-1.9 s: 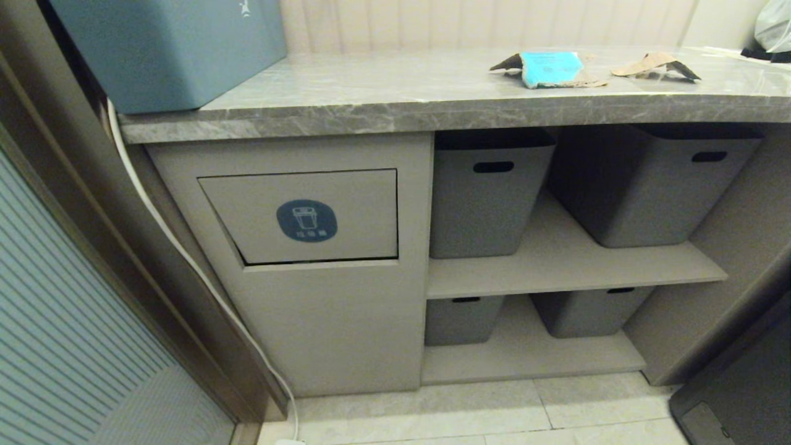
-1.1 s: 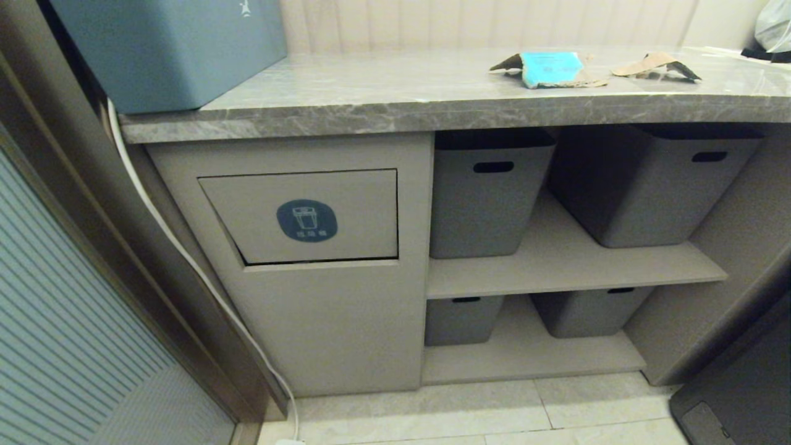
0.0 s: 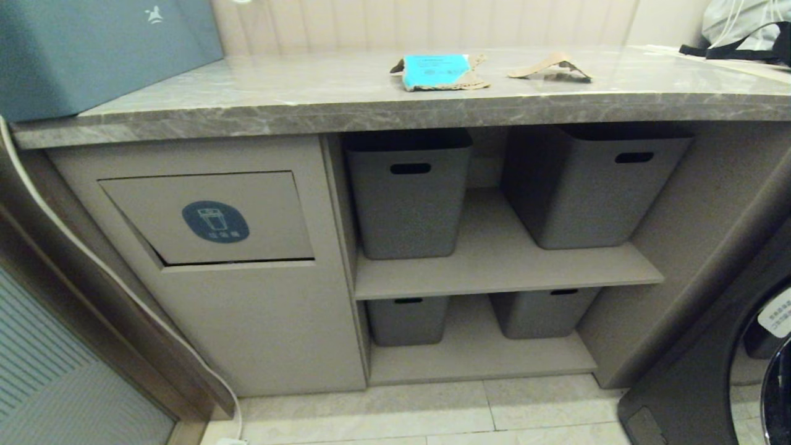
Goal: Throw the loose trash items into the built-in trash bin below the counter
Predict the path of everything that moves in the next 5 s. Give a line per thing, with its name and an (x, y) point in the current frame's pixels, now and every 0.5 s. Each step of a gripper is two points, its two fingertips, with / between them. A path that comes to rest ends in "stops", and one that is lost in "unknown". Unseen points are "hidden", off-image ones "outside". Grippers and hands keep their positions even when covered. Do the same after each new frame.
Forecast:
cardboard scrap with blue label: (439, 72) (382, 76) (386, 115) (388, 162) (390, 197) (391, 223) stops
plain brown cardboard scrap: (552, 68) (495, 71) (492, 109) (484, 154) (478, 190) (474, 215) stops
trash bin flap with blue logo: (214, 218) (170, 220) (185, 241) (204, 271) (218, 294) (228, 310) stops
robot's left gripper: outside outside outside outside outside outside outside (5, 433)/(7, 435) (172, 243)/(172, 241) (323, 219)/(323, 217) (350, 235)/(364, 215)

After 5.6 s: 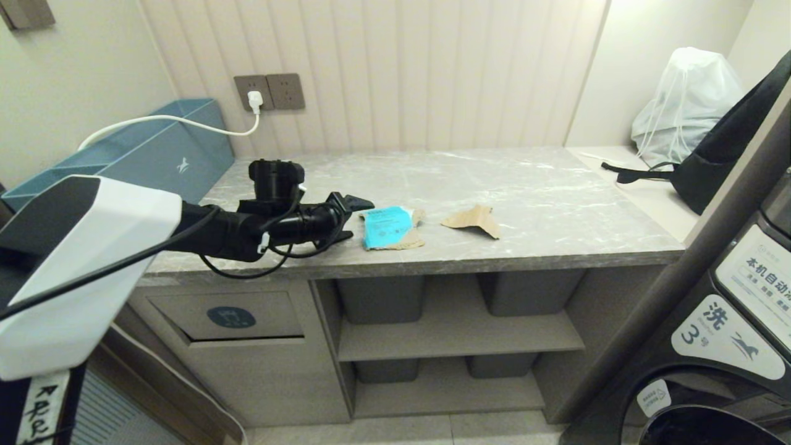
cardboard scrap with blue label: (392, 227) (393, 226) (394, 224) (389, 221) (325, 214) (178, 243) (82, 305) (106, 309) (148, 304) (189, 299) (210, 281)
plain brown cardboard scrap: (473, 221) (473, 221) (473, 221) (473, 221) (473, 221) (474, 218) (476, 205) (480, 179) (485, 151) (489, 125) (489, 125)
trash bin flap with blue logo: (230, 314) (230, 314) (230, 314) (230, 314) (230, 314) (229, 312) (224, 303) (214, 286) (203, 269) (193, 252) (197, 245)
robot's left gripper: (365, 233)/(386, 206) (381, 231)/(404, 202) (388, 232)/(402, 214) (391, 223)/(392, 221) (351, 208)/(352, 207) (136, 236)/(139, 235) (59, 309)/(62, 308) (89, 354)/(91, 352) (142, 327)/(143, 325) (184, 297)/(185, 295) (224, 273)/(224, 272)

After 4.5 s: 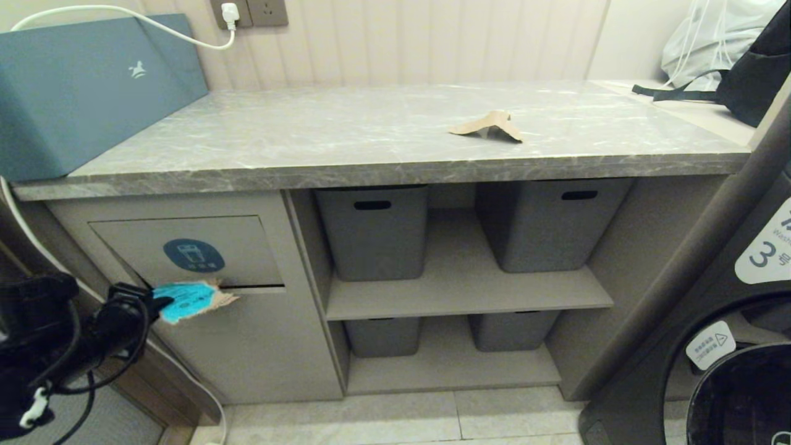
cardboard scrap with blue label: (188, 300) (209, 282) (230, 263) (237, 256) hidden hidden hidden (251, 278) hidden hidden hidden
trash bin flap with blue logo: (193, 252) (197, 245) (201, 238) (203, 235) (204, 231) (204, 229) (200, 239) (196, 248) stops
robot's left gripper: (181, 299)/(182, 297) (222, 274)/(222, 273) (228, 260)/(228, 259) (234, 252)/(234, 250) (238, 257)/(239, 240) (239, 260)/(241, 229) (219, 284)/(221, 245) (210, 291)/(210, 247) (193, 315)/(193, 264) (160, 304)/(163, 267) (159, 301)/(159, 300)

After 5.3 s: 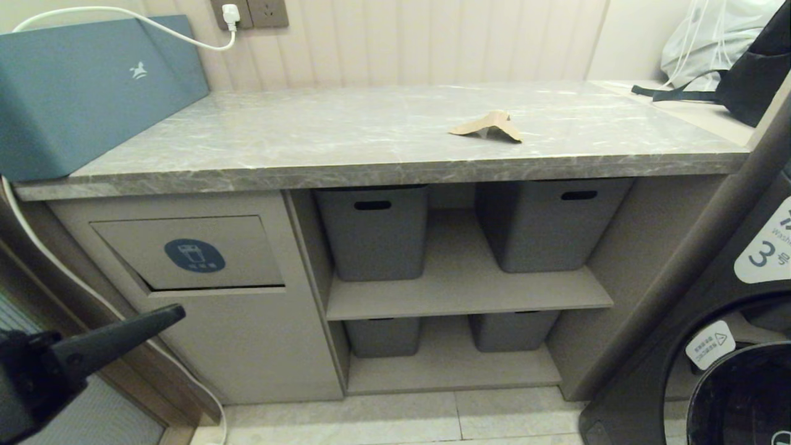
plain brown cardboard scrap: (489, 125) (486, 145) (482, 171) (478, 194) stops
trash bin flap with blue logo: (193, 252) (201, 265) (211, 281) (220, 296) stops
robot's left gripper: (187, 309)/(187, 310) (271, 290)/(271, 291) (143, 336)/(145, 336) outside outside outside outside stops
robot's right gripper: outside outside outside outside outside outside (688, 189)/(722, 186) (558, 184)/(606, 163) (506, 192)/(557, 163) (488, 197)/(537, 164) (485, 206)/(532, 172)

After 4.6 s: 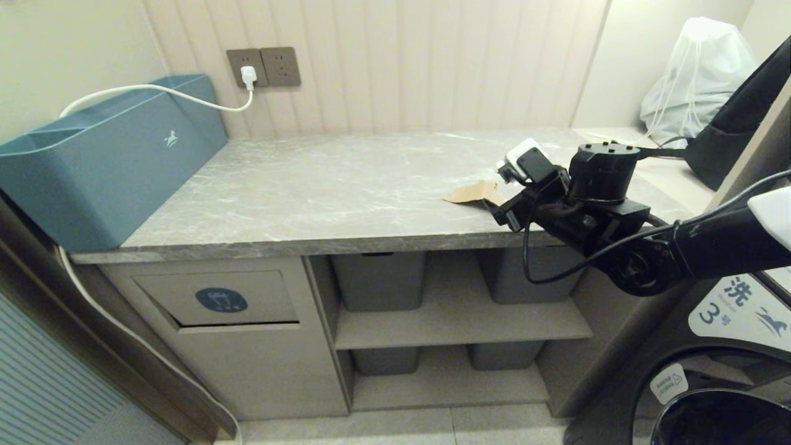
plain brown cardboard scrap: (478, 195) (478, 195) (479, 193) (480, 192) (482, 190) (489, 180) (492, 169) (470, 150) (404, 159) (351, 167) (349, 176)
robot's left gripper: outside outside outside outside outside outside outside outside outside (27, 390)/(31, 403) (178, 181)/(164, 126)
robot's right gripper: (488, 199)/(536, 166) (485, 207)/(531, 173) (490, 201)/(536, 168) (495, 200)/(541, 168) (498, 197)/(541, 168) (518, 181)/(519, 180) (518, 178)/(519, 177) (494, 161)/(496, 159) (432, 162)/(434, 161) (391, 177)/(393, 176) (389, 186)/(391, 184)

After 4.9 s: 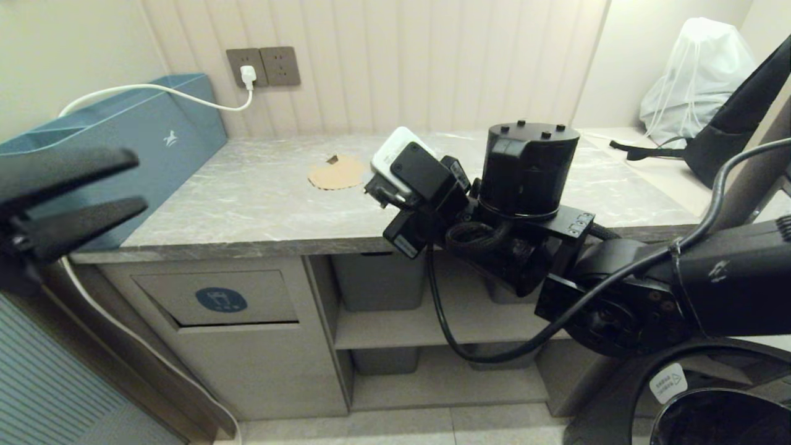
plain brown cardboard scrap: (349, 176) (349, 176) (347, 178) (346, 180) (340, 182) (320, 182) (300, 183) (289, 185) (299, 192) (313, 197) (313, 197)
robot's left gripper: (154, 200)/(143, 159) (288, 184)/(290, 107) (332, 190)/(345, 123) (359, 182)/(369, 135) (365, 173)/(366, 170) (351, 173)/(352, 171) (323, 168)/(324, 167) (306, 173)/(307, 171) (325, 179)/(326, 178) (338, 183)/(340, 182) (335, 181)/(336, 180)
robot's right gripper: (389, 185)/(391, 183) (389, 184)/(391, 182) (388, 184)/(390, 182) (388, 189)/(390, 187) (390, 191)/(391, 189) (379, 190)/(407, 162) (470, 154)/(526, 126) (549, 144)/(606, 122) (647, 241)/(650, 240) (729, 301)/(732, 300) (710, 348)/(713, 348)

